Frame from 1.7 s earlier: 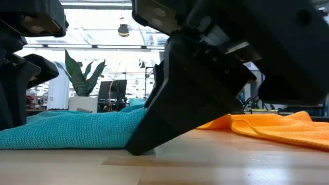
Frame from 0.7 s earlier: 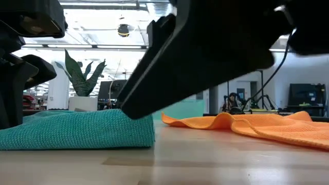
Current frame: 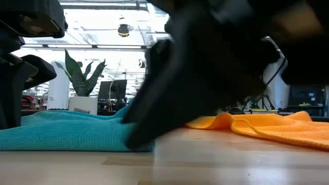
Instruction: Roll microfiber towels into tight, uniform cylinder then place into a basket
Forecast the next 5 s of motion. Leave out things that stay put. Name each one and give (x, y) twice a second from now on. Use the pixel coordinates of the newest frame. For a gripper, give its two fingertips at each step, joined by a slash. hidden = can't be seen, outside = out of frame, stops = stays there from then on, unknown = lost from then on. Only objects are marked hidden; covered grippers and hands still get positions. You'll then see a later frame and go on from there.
teal microfiber towel: (73, 132) (74, 132) (74, 132) (75, 133) (75, 133) (75, 133) (75, 133) (75, 133) (74, 133) (73, 135) (66, 127)
robot's left gripper: outside outside outside outside outside (8, 123)/outside (6, 120)/outside outside (6, 137)/outside outside outside
robot's right gripper: (128, 151)/(122, 130) (123, 165)/(125, 148) (123, 159)/(125, 158) (93, 145)/(96, 147) (90, 143)/(93, 144) (91, 143)/(93, 144) (94, 144)/(96, 145) (94, 144)/(96, 145) (95, 145)/(96, 146) (91, 146)/(94, 148) (44, 103)/(53, 114)

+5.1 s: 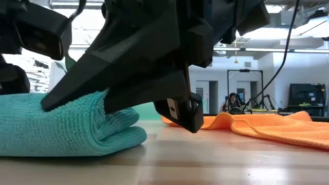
teal microfiber towel: (64, 125) (54, 126) (56, 124) (56, 127) (56, 132) (59, 130) (59, 129) (57, 129) stops
robot's right gripper: (45, 104)/(55, 116) (71, 129)/(88, 147) outside (3, 77)/(30, 103) (55, 125)/(75, 138) (72, 138)/(90, 149) (72, 141)/(91, 152) stops

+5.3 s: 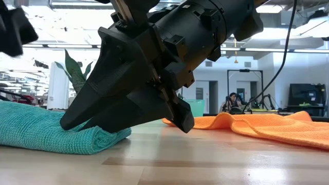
teal microfiber towel: (57, 128) (57, 130) (57, 131) (52, 130) (51, 129) (51, 130) (51, 131) (51, 132) (51, 133) (52, 134) (56, 139)
robot's left gripper: (16, 55)/outside outside outside outside outside outside outside outside outside outside outside
robot's right gripper: (72, 143)/(90, 154) (71, 143)/(90, 154) (70, 141)/(90, 154) (86, 95)/(107, 119) (99, 0)/(98, 20) (60, 48)/(56, 39) (61, 150)/(59, 117) (69, 170)/(69, 137) (70, 173)/(74, 147) (80, 174)/(81, 172) outside

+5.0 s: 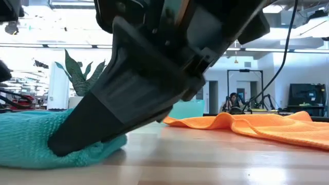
teal microfiber towel: (56, 139) (56, 149) (56, 149) (55, 148) (54, 148) (51, 145) (44, 137) (40, 131) (36, 128) (32, 126) (42, 138)
robot's right gripper: outside (41, 175)/(45, 177) (41, 170)/(44, 172) (45, 166)/(49, 168) (47, 167)/(50, 169) (44, 172)/(47, 174) (1, 154)/(13, 163) outside/(9, 158) outside outside outside

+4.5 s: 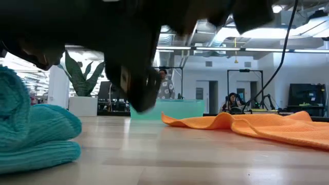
teal microfiber towel: (32, 126) (42, 138) (50, 141) (55, 136) (56, 134) (56, 130) (56, 130) (58, 133) (59, 135) (59, 135) (61, 132)
robot's right gripper: outside outside (14, 103)/(40, 123) (80, 145)/(88, 149) (92, 153)/(97, 156) (94, 152)/(99, 155) (94, 152)/(99, 155) (93, 156)/(99, 159) (89, 155)/(99, 161) (84, 147)/(102, 159) (133, 109)/(143, 119)

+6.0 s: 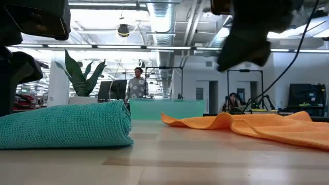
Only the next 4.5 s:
teal microfiber towel: (66, 126) (67, 127) (69, 127) (70, 127) (75, 126) (79, 128) (83, 131) stops
robot's left gripper: (0, 153)/outside (0, 153)/outside outside (4, 153)/outside (12, 152)/outside (39, 145)/(26, 145) (44, 138)/(25, 139) (57, 49)/(45, 40) (66, 49)/(56, 26) (75, 71)/(67, 52)
robot's right gripper: (217, 63)/(218, 72) (131, 74)/(137, 90) (93, 35)/(105, 78) (96, 111)/(113, 137) (97, 89)/(110, 137) (114, 128)/(124, 151) (127, 151)/(129, 155) (128, 156)/(130, 159) (128, 160)/(130, 162) (126, 159)/(127, 161)

